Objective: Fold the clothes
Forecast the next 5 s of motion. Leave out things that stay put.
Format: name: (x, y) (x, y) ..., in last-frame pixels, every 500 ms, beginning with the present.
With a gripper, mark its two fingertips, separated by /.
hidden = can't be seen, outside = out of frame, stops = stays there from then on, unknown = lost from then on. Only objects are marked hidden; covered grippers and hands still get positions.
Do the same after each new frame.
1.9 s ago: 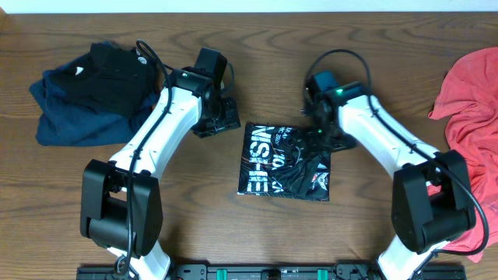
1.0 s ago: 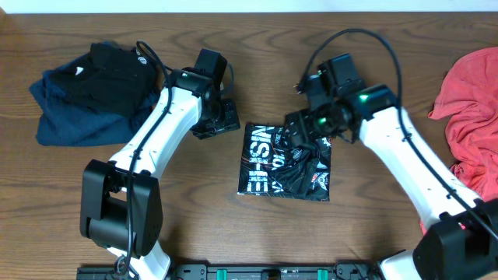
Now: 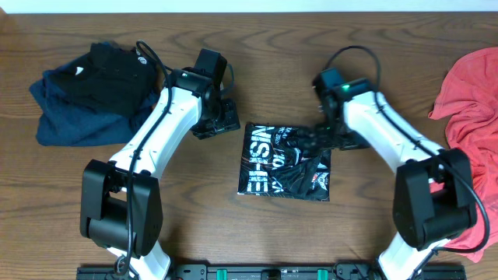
robot's right gripper: (322, 152)/(356, 148) (304, 140)/(337, 133) (289, 146)/(318, 136) (313, 141)/(313, 141) (341, 138)/(341, 138) (341, 144)/(352, 142) (286, 156)/(295, 153) (283, 177)/(289, 175) (330, 179)/(334, 178) (284, 171)/(299, 166) (276, 178)/(292, 170)

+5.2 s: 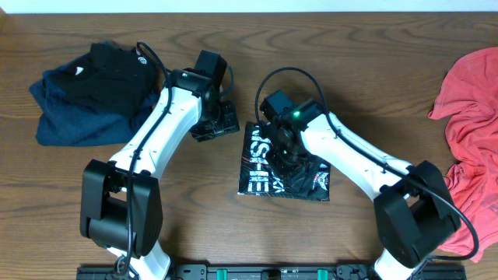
robot's left gripper: (222, 129)/(242, 124) (222, 129)/(242, 124) (222, 129)/(242, 124) (221, 129)/(242, 124) (221, 129)/(242, 124) (221, 129)/(242, 124) (231, 114)/(251, 112) (246, 99)/(265, 98) (248, 132)/(266, 132) (234, 163)/(247, 163) (222, 147)/(244, 147)
robot's right gripper: (276, 176)/(291, 167) (274, 177)/(284, 170) (281, 171)/(281, 171) (292, 171)/(292, 171) (322, 178)/(322, 178) (331, 187)/(340, 185) (312, 179)/(312, 179) (318, 189)/(318, 189) (322, 192)/(322, 192) (323, 153)/(323, 153) (322, 143)/(327, 143)

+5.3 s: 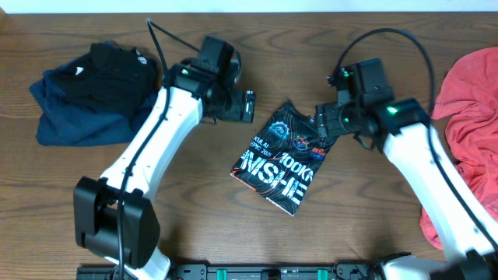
black printed T-shirt: (285, 158) (285, 158) (285, 159) (287, 160) (288, 163) (287, 167) (252, 132) (190, 83) (140, 53) (118, 58) (109, 63)
robot's left gripper: (223, 100)/(259, 105) (253, 97)/(281, 104) (271, 108)/(292, 111) (287, 124)/(296, 124) (295, 128)/(308, 130) (295, 141)/(295, 141) (244, 92)/(245, 92) (174, 42)/(175, 42) (122, 13)/(123, 13) (73, 24)/(74, 23) (59, 46)/(62, 43)
robot's right gripper: (317, 119)/(348, 113) (340, 128)/(375, 124) (342, 130)/(378, 127) (344, 131)/(380, 127) (344, 132)/(380, 129) (346, 130)/(383, 127) (345, 128)/(382, 125) (345, 127)/(382, 126) (345, 127)/(383, 126) (345, 130)/(384, 129) (346, 133)/(384, 131)

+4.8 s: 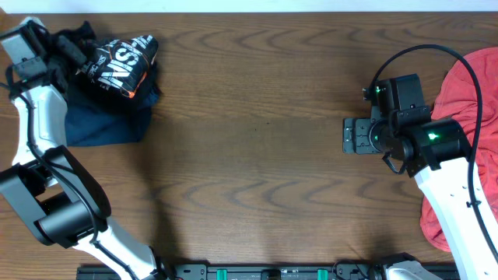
robot's left gripper: (67, 39)/(68, 39) (42, 69)/(69, 45) (58, 45)/(91, 24) (160, 94)/(198, 92) (129, 105)/(177, 104) (120, 145)/(169, 144) stops
robot's right gripper: (346, 133)/(384, 131) (345, 133)/(385, 131) (340, 106)/(383, 105) (349, 91)/(387, 95) (390, 104)/(438, 111) (391, 160)/(439, 168) (387, 187)/(433, 195) (392, 170)/(438, 179) (378, 150)/(421, 154) (369, 156)/(412, 155) (369, 157)/(412, 155)

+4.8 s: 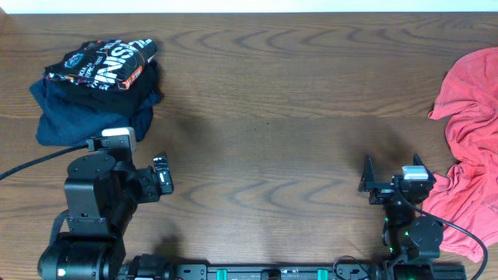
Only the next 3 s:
robot's left gripper: (121, 147)/(169, 147) (121, 147)/(169, 147) (122, 165)/(170, 164) (132, 169)/(175, 167) (133, 154)/(175, 153) stops

